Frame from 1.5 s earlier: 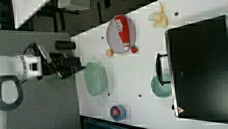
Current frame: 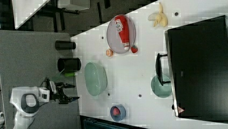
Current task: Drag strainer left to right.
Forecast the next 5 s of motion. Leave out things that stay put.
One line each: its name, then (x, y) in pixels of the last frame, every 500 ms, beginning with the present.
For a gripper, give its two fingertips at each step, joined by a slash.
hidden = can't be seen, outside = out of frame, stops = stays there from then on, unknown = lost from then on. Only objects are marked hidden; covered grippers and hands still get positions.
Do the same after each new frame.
green oval strainer: (95, 79) (95, 79) (96, 79) (96, 79) (98, 80) (105, 79) (112, 77) (119, 76) (126, 74) (130, 75) (133, 76)
black robot gripper: (75, 86)/(79, 98) (84, 83)/(86, 95) (90, 80)/(92, 93) (95, 78)/(97, 92) (101, 77)/(103, 91) (108, 74)/(110, 89) (116, 71)/(117, 87) (124, 68)/(125, 85) (133, 65)/(134, 83) (133, 67)/(135, 83) (133, 70)/(137, 84)

